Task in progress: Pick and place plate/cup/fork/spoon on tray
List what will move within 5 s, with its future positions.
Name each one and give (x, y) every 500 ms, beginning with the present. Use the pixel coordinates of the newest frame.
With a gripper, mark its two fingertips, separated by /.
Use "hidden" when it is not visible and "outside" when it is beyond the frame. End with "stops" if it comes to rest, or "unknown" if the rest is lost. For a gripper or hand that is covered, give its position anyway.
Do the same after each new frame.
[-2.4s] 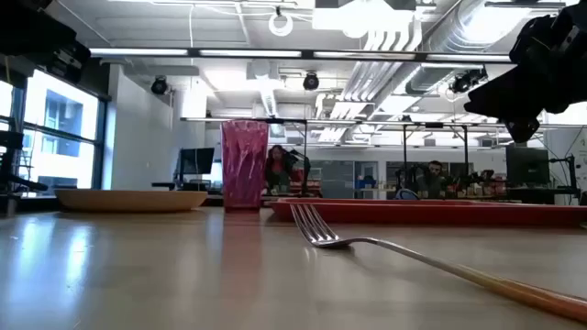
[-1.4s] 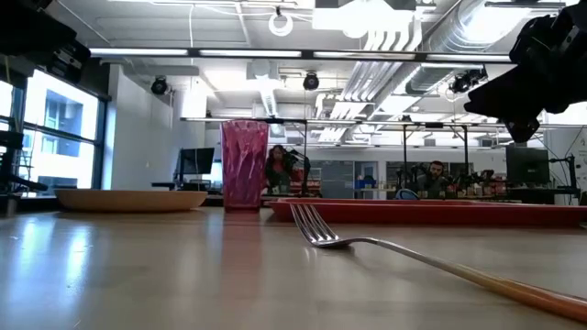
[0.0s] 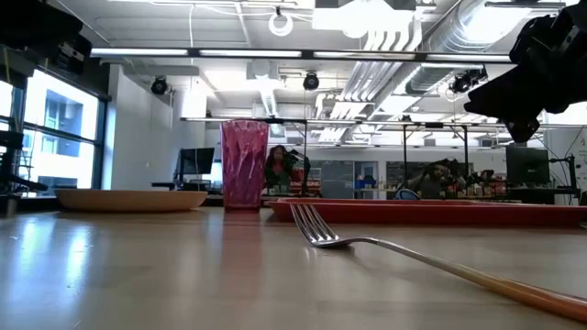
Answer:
robot's left gripper: (79, 24)/(78, 24) outside (124, 1)/(124, 0) outside (129, 23)/(129, 13) outside outside outside outside outside (244, 24)/(247, 17)
robot's right gripper: (468, 96)/(464, 106) (468, 96)/(464, 106) (468, 96)/(464, 106) (466, 92)/(463, 102) (461, 94)/(460, 105) (454, 71)/(454, 83) (455, 46)/(454, 59) stops

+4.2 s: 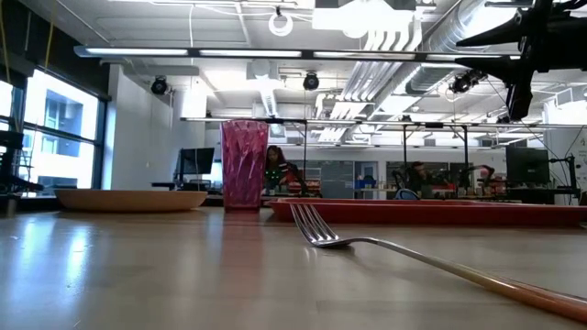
pink textured plastic cup: (244, 164) (244, 164) (244, 164) (244, 164) (244, 164) (244, 164) (243, 164) (241, 164) (240, 164) (265, 119) (297, 63)
robot's left gripper: outside outside (244, 48)/(249, 43) (252, 85)/(256, 81) (250, 94)/(254, 89) (240, 100)/(241, 97) (237, 127)/(239, 125) (235, 144)/(237, 143) (238, 142)/(238, 142) (265, 102)/(265, 102) (291, 42)/(291, 42)
robot's right gripper: (455, 45)/(454, 58) (455, 44)/(454, 58) (454, 51)/(454, 64) (454, 58)/(453, 70) (454, 57)/(453, 70) (454, 64)/(453, 76) stops

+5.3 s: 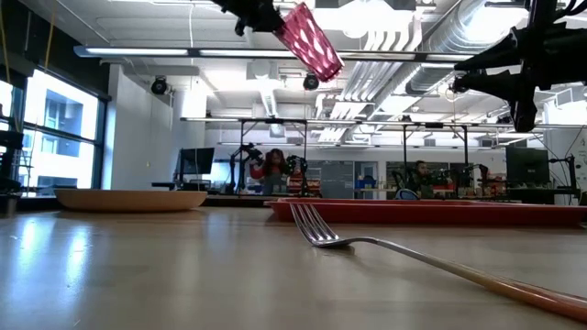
pink textured plastic cup: (309, 43) (315, 85) (311, 130) (306, 147) (305, 165) (305, 165) (306, 165) stops
robot's left gripper: (289, 31)/(289, 31) (299, 76)/(299, 76) (297, 114)/(297, 114) (295, 137)/(295, 137) (294, 147)/(295, 147) (294, 148)/(295, 148) (296, 148)/(299, 147) (302, 128)/(305, 127) (289, 93)/(293, 91) (258, 89)/(262, 86) (262, 68)/(265, 63)
robot's right gripper: (453, 68)/(453, 80) (453, 68)/(453, 80) (453, 70)/(453, 82) (453, 70)/(453, 82) (453, 71)/(453, 82) (453, 71)/(454, 83) (453, 72)/(454, 84) (453, 72)/(454, 84) (454, 72)/(454, 84) (454, 65)/(453, 78) (455, 50)/(454, 63)

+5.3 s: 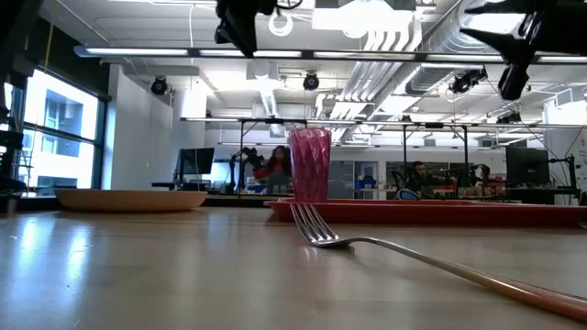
robot's left gripper: (250, 58)/(252, 54) (226, 65)/(229, 61) (229, 75)/(232, 71) stops
robot's right gripper: (464, 11)/(459, 26) outside outside/(478, 7) (549, 55)/(566, 66) outside outside outside outside outside outside outside

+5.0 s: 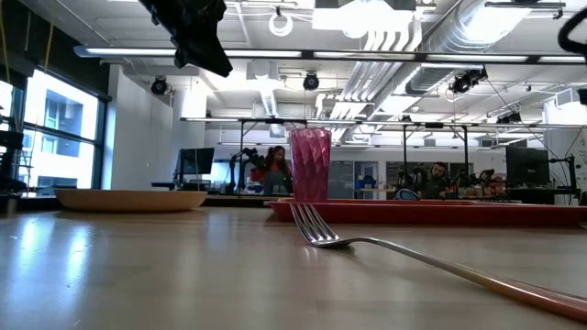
metal spoon with dark handle: hidden hidden hidden (486, 109) (489, 126) (493, 143) (495, 160) (494, 179) (493, 197) (498, 201) (493, 204)
robot's right gripper: outside (548, 143)/(548, 143) (471, 106)/(471, 106) (460, 91)/(460, 91) (468, 108)/(468, 108) (487, 136)/(487, 136) (482, 166)/(482, 166) (480, 188)/(480, 188) (490, 204)/(490, 204) (494, 206)/(494, 206) (494, 217)/(494, 217)

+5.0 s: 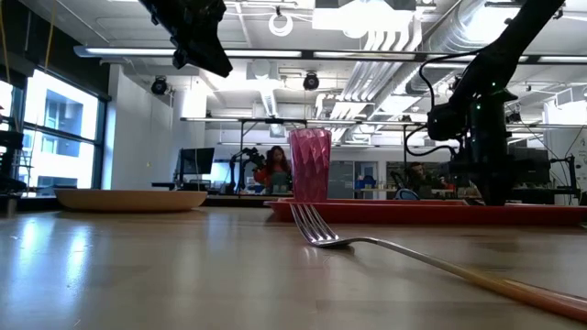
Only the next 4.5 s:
robot's left gripper: (228, 76)/(231, 72) (228, 76)/(231, 72) (228, 76)/(231, 72) (214, 87)/(219, 82) (190, 115)/(197, 111) (180, 155)/(189, 154) (173, 182)/(182, 184) (171, 198)/(179, 202) (172, 201)/(175, 202) (170, 201)/(170, 201)
robot's right gripper: (494, 217)/(494, 217) (492, 217)/(498, 217) (481, 197)/(489, 196) (456, 174)/(464, 174) (433, 121)/(440, 124) (433, 106)/(439, 110) stops

